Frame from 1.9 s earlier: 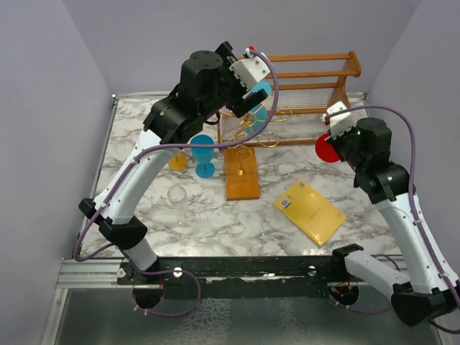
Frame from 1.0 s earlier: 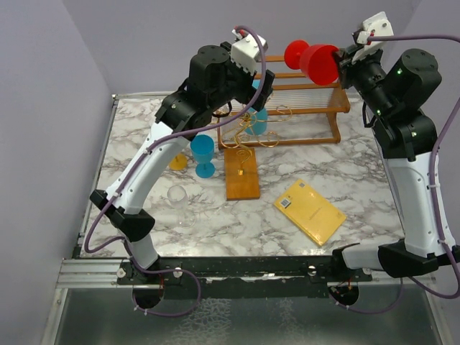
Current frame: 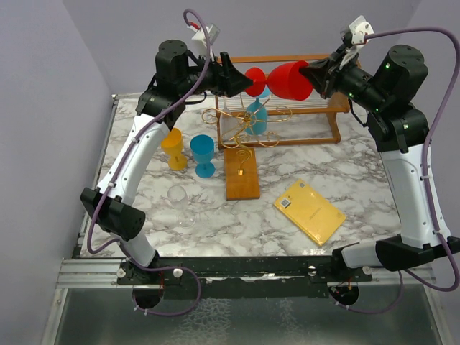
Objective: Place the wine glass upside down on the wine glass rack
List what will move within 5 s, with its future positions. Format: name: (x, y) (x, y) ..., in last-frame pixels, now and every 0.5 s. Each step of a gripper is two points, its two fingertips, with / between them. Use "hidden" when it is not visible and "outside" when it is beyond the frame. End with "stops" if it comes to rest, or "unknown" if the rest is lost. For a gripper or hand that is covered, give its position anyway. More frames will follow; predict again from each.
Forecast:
red wine glass: (282, 80) (280, 82) (279, 88) (260, 66) (245, 35) (295, 64) (312, 98) (305, 106) (298, 113) (291, 118) (284, 122)
robot's left gripper: (242, 78)/(252, 81) (248, 81)/(251, 81) (247, 79)/(247, 79) (222, 57)/(222, 57) (204, 26)/(204, 26) (258, 43)/(259, 43) (297, 77)/(297, 78) (293, 85)/(293, 86) (291, 93)/(291, 94) (286, 103)/(286, 103) (280, 103)/(280, 104)
robot's right gripper: (300, 67)/(301, 67) (298, 69)/(299, 68) (295, 72)/(301, 67) (290, 82)/(314, 60) (299, 90)/(326, 64) (327, 88)/(361, 66) (346, 77)/(385, 65) (360, 76)/(401, 70) (373, 76)/(417, 72) stops

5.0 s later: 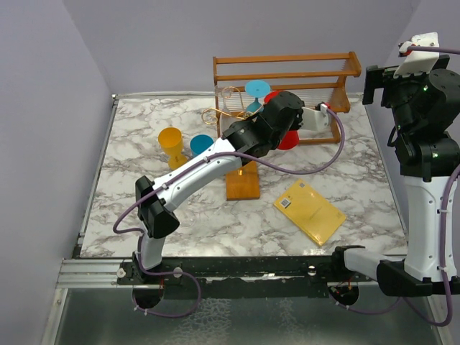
red wine glass: (283, 122) (279, 126) (278, 132) (284, 135) (289, 134) (286, 131) (284, 129) (282, 128) (277, 127) stops
robot's left gripper: (280, 103)/(280, 104) (276, 106)/(276, 107) (278, 113)/(278, 114) (284, 115)/(284, 115) (289, 114)/(289, 114) (286, 110)/(286, 111) (282, 111)/(282, 112) (281, 112)/(281, 115) (280, 113)/(281, 116) (278, 113)/(279, 118) (274, 115)/(275, 120)
robot's right gripper: (372, 77)/(415, 71) (369, 77)/(412, 71) (366, 79)/(409, 72) (365, 79)/(407, 72) (364, 79)/(406, 72) (364, 80)/(405, 72) (363, 81)/(404, 73) (362, 82)/(403, 74) stops

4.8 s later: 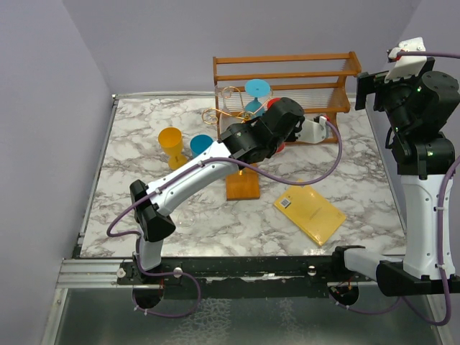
yellow wine glass: (172, 147) (172, 147) (172, 147) (172, 147) (172, 147) (172, 147) (172, 147) (173, 147) (162, 128) (160, 95) (191, 54)
robot's left gripper: (276, 114)/(277, 119) (272, 113)/(273, 118) (254, 106)/(256, 112) (170, 82)/(189, 101) (122, 118)/(151, 129) (138, 126)/(162, 132) (151, 129)/(163, 131) (164, 134)/(167, 135) (158, 129)/(158, 129) (134, 80)/(135, 80) (172, 47)/(172, 47)
robot's right gripper: (360, 83)/(401, 74) (359, 85)/(399, 75) (352, 89)/(389, 75) (341, 97)/(374, 80) (334, 98)/(366, 81) (329, 101)/(359, 84) (327, 101)/(356, 85) (326, 101)/(354, 85) (326, 101)/(354, 85) (322, 86)/(351, 72) (286, 85)/(309, 68)

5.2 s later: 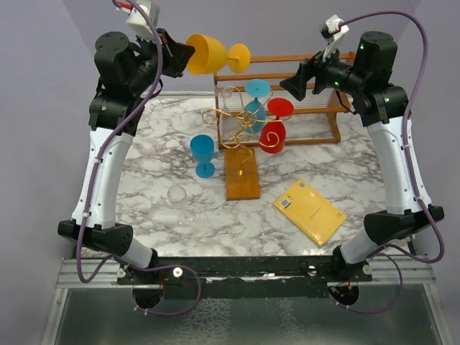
yellow wine glass: (215, 55) (241, 61) (247, 64) (254, 68) (262, 70) (296, 68) (307, 123) (293, 153) (283, 158) (278, 148) (273, 146)
robot's left gripper: (193, 47)/(194, 47) (218, 53)/(219, 53) (225, 55)/(225, 55) (227, 56)/(229, 57) (213, 54)/(229, 64) (190, 55)/(219, 71) (182, 57)/(212, 73) (176, 56)/(207, 72) (167, 56)/(199, 72) (164, 56)/(196, 71) (162, 54)/(194, 70)
robot's right gripper: (280, 83)/(300, 67) (274, 78)/(287, 70) (276, 74)/(280, 72) (278, 71)/(279, 71) (293, 66)/(294, 66) (336, 58)/(337, 58) (347, 97)/(348, 96) (312, 132)/(312, 131) (297, 127)/(297, 126) (290, 119)/(290, 118) (281, 118)/(281, 117)

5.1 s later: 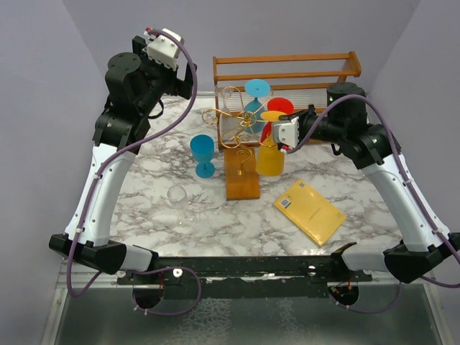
yellow wine glass: (271, 146) (265, 149) (264, 154) (268, 158) (271, 160) (272, 155) (271, 151) stops
robot's left gripper: (162, 54)/(194, 70) (160, 54)/(193, 70) (160, 54)/(192, 70) (160, 56)/(192, 72) (162, 59)/(193, 75) (163, 66)/(193, 83) (149, 83)/(178, 92) (158, 110)/(181, 112) (180, 129)/(193, 129) (191, 139)/(199, 139) (195, 141)/(197, 142)
robot's right gripper: (278, 119)/(278, 118) (270, 122)/(270, 121) (270, 126)/(270, 125) (274, 130)/(274, 129) (278, 133)/(278, 132) (278, 137)/(278, 132) (282, 145)/(282, 129) (298, 163)/(306, 134) (299, 158)/(312, 129) (298, 157)/(311, 129) (296, 156)/(308, 128)

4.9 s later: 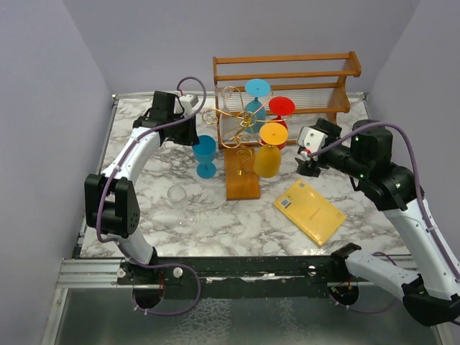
blue wine glass: (205, 156) (194, 148) (167, 100) (168, 57) (218, 58) (237, 69) (243, 77) (248, 84) (250, 106) (244, 141) (241, 173)
robot's left gripper: (196, 141)/(199, 142) (185, 135)/(185, 135) (153, 89)/(153, 89) (151, 47)/(151, 47) (194, 49)/(195, 49) (213, 57)/(213, 58) (218, 61)/(219, 62) (208, 66)/(219, 74) (168, 58)/(197, 72) (160, 61)/(191, 74) (160, 64)/(190, 76)
robot's right gripper: (296, 156)/(308, 128) (299, 145)/(316, 114) (313, 117)/(341, 96) (309, 89)/(341, 70) (280, 81)/(302, 65) (269, 83)/(279, 76) (272, 80)/(272, 79) (280, 75)/(281, 75) (283, 82)/(284, 81) (263, 109)/(263, 108) (252, 136)/(252, 134)

